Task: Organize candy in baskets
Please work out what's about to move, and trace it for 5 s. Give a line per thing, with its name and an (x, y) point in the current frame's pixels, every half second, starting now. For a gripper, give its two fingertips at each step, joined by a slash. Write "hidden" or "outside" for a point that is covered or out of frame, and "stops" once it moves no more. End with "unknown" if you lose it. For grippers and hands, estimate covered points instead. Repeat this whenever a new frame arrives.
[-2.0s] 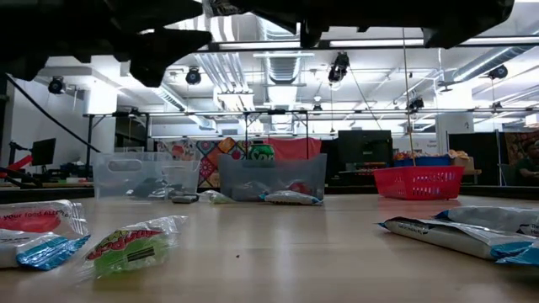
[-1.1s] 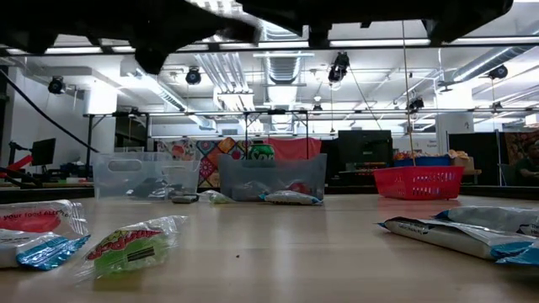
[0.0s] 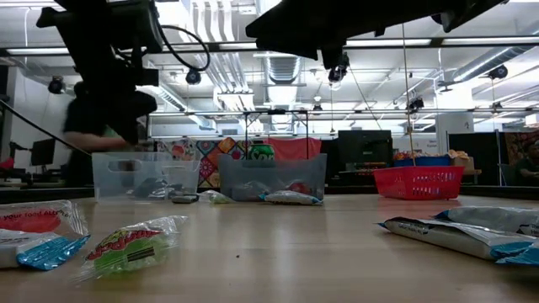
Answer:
white Hershey's candy bar: (291, 198) (291, 198) (291, 198) (291, 198) (291, 198) (284, 189) (274, 165) (254, 96) (243, 80) (245, 88) (243, 96)
robot's left gripper: (130, 140)/(132, 142) (149, 122)/(155, 124) (196, 77)/(198, 76) (192, 64)/(192, 62) (207, 59)/(208, 56) (221, 77)/(222, 77) (229, 77)/(227, 74) (223, 75)/(217, 65) (231, 81)/(225, 71) (228, 81)/(228, 81) (229, 84)/(229, 84)
robot's right gripper: (248, 34)/(257, 44) (278, 63)/(285, 74) (316, 127)/(321, 132) (305, 176)/(310, 172) (305, 193)/(311, 190) (307, 211)/(310, 210) (294, 181)/(294, 181) (281, 113)/(281, 113) (267, 98)/(267, 99) (269, 101)/(269, 103) (263, 89)/(266, 103)

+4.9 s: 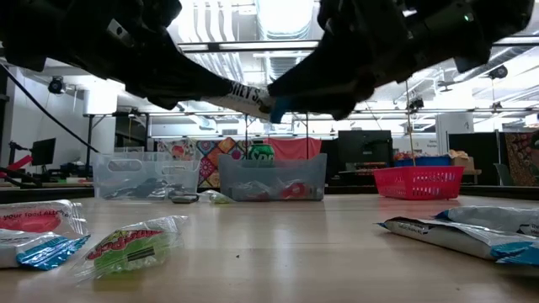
white Hershey's candy bar: (243, 98) (243, 91) (270, 105) (352, 131) hidden hidden hidden hidden hidden hidden hidden
robot's left gripper: (226, 91)/(226, 90) (230, 84)/(230, 84) (231, 77)/(229, 72) (209, 68)/(208, 61) (210, 73)/(209, 67) (202, 91)/(201, 87) (203, 142)/(208, 146) (213, 180)/(221, 189) (211, 184)/(219, 193) (210, 185)/(219, 194) (211, 191)/(219, 198)
robot's right gripper: (271, 93)/(273, 106) (253, 90)/(255, 96) (261, 92)/(261, 93) (357, 127)/(359, 127) (407, 153)/(412, 151) (393, 148)/(403, 146) (363, 126)/(372, 127) (359, 122)/(368, 123) stops

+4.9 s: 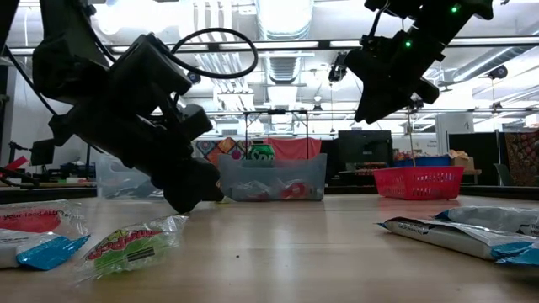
green wrapped gummy candy: (217, 198) (218, 198) (219, 197) (243, 202) (235, 203) (227, 204) (220, 205) (221, 205) (225, 200) (271, 122) (287, 120)
robot's left gripper: (211, 189)/(219, 197) (211, 191)/(219, 198) (216, 197)/(216, 197) (227, 204)/(227, 204) (238, 174)/(238, 174) (213, 188)/(211, 189) (155, 180)/(131, 188) (130, 106)/(103, 98) (132, 95)/(104, 86) (154, 39)/(138, 29) (150, 50)/(137, 39)
robot's right gripper: (358, 121)/(367, 123) (359, 121)/(367, 122) (359, 120)/(367, 122) (356, 113)/(364, 117) (314, 96)/(322, 109) (267, 141)/(280, 148) (212, 167)/(231, 174) (211, 193)/(229, 197) (219, 202)/(225, 202) (272, 117)/(273, 117) (288, 114)/(288, 114)

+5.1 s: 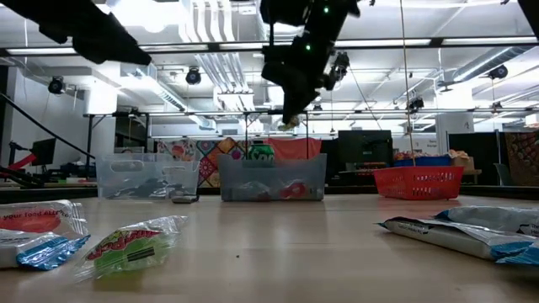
green wrapped gummy candy: (288, 124) (290, 150) (293, 176) (293, 181) stops
red wrapped gummy candy: (35, 220) (35, 220) (35, 220) (35, 220) (40, 220) (55, 217) (70, 213) (66, 212) (66, 212) (71, 206) (146, 137)
robot's left gripper: (147, 58)/(134, 46) (142, 73)/(134, 56) (82, 125)/(58, 102) (45, 187)/(3, 192) (48, 206)/(14, 217) (56, 208)/(54, 209) (135, 94)/(135, 94) (93, 123)/(81, 122) (80, 186)/(42, 198) (60, 219)/(58, 221) (154, 116)/(154, 116)
robot's right gripper: (287, 121)/(288, 120) (294, 135)/(300, 133) (316, 96)/(318, 99) (368, 75)/(365, 85) (375, 77)/(372, 86) (371, 78)/(367, 86) (365, 85)/(361, 93) (363, 90)/(359, 97) (364, 89)/(360, 97) stops

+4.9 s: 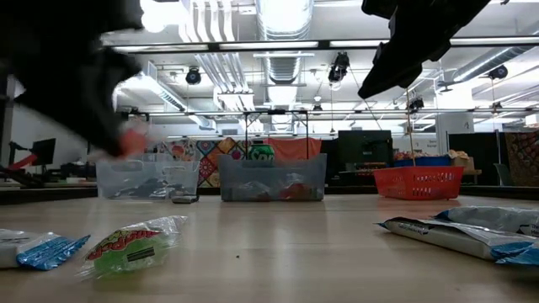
red wrapped gummy candy: (128, 143) (195, 119) (262, 96) (270, 146) (272, 183) stops
dark brown candy bar: hidden hidden hidden hidden hidden hidden hidden hidden hidden (532, 207) (503, 198)
robot's left gripper: (120, 152)/(119, 152) (218, 68)/(218, 68) (261, 101)/(261, 101) (259, 126)/(260, 126) (258, 124)/(264, 124) (254, 92)/(257, 90) (210, 105)/(212, 102) (209, 101)/(211, 97) (208, 95)/(211, 90) (209, 93)/(211, 88) (174, 99)/(167, 92)
robot's right gripper: (367, 87)/(363, 95) (367, 87)/(362, 95) (364, 92)/(359, 100) (356, 81)/(352, 91) (356, 81)/(353, 92) (393, 115)/(395, 127) (492, 150)/(493, 161) (537, 153)/(532, 159) outside outside (515, 233)/(511, 230)

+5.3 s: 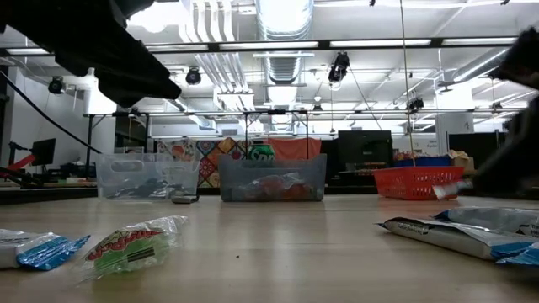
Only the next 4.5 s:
dark brown candy bar: (467, 186) (434, 122) (376, 84) (324, 74) (295, 173) (284, 212) stops
robot's left gripper: (174, 92)/(165, 80) (182, 87)/(175, 76) (202, 62)/(201, 49) (220, 80)/(220, 63) (244, 83)/(248, 63) (238, 107)/(241, 92) (236, 120)/(239, 106) (237, 121)/(241, 107) (238, 147)/(243, 138) (263, 173)/(270, 170)
robot's right gripper: (481, 189)/(480, 188) (434, 116)/(434, 116) (380, 64)/(380, 64) (315, 55)/(315, 55) (283, 45)/(283, 45) (283, 67)/(282, 67) (292, 102)/(292, 102) (290, 109)/(290, 109) (307, 147)/(307, 147) (308, 148)/(308, 148)

